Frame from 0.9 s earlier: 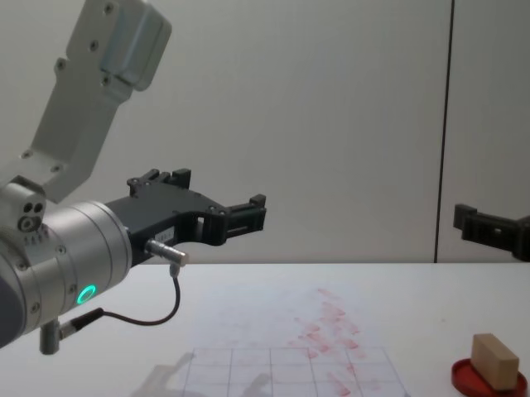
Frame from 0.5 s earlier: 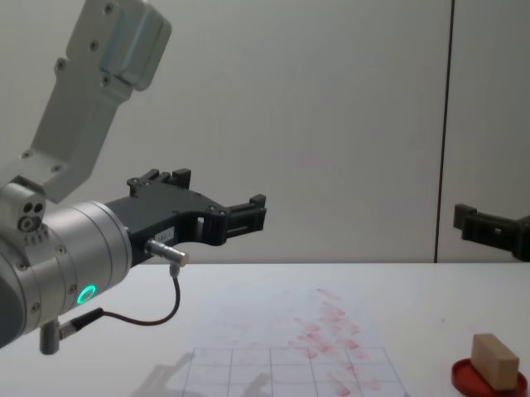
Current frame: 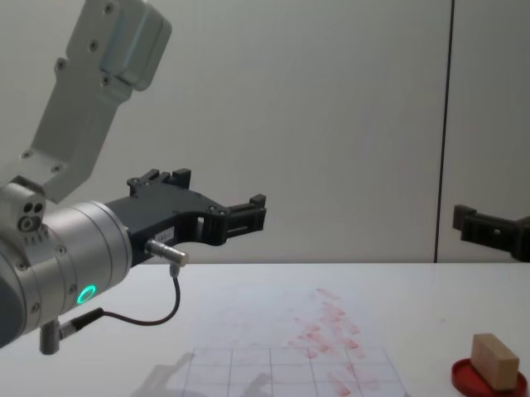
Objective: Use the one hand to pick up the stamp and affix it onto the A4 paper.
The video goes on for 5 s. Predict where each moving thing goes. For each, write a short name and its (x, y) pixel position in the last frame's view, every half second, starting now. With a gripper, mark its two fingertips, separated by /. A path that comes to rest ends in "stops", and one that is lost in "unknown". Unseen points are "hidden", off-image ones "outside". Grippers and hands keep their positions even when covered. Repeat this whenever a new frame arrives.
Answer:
wooden block stamp: (494, 361) (494, 361) (494, 361) (494, 361) (499, 363) (507, 366) (502, 357) (477, 332) (415, 297) (383, 334) (370, 352)
round red ink pad: (489, 380) (489, 380) (489, 380) (489, 380) (493, 380) (501, 380) (499, 379) (494, 377) stops
right gripper: (459, 217)/(527, 221) (453, 263)/(527, 263) (452, 312)/(525, 310) (455, 339)/(518, 337) (466, 348)/(514, 346) (483, 355)/(513, 353) (483, 347)/(506, 345) (460, 322)/(483, 321) (399, 286)/(422, 284) (366, 323)/(388, 321) (353, 341)/(375, 339)

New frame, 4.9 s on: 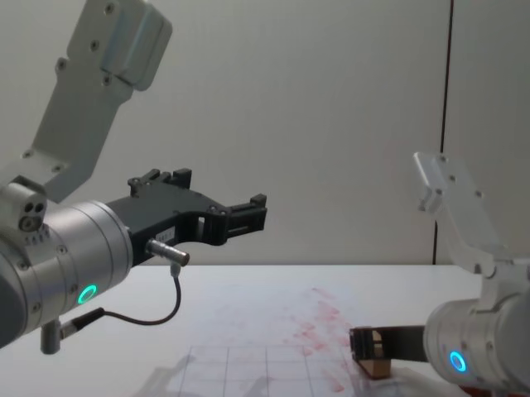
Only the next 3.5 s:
wooden block stamp: (371, 353) (368, 348) (366, 343) (373, 334) (422, 308) (473, 298) (505, 348) (510, 357)
A4 paper with grid and red marks: (286, 340) (283, 336) (281, 332) (279, 329) (281, 333) stops
right gripper: (354, 342)/(375, 340) (351, 340)/(373, 338) (348, 337)/(371, 335) (356, 330)/(379, 328) (404, 304)/(427, 302) (455, 294)/(478, 292) (475, 335)/(509, 333) (457, 322)/(520, 320)

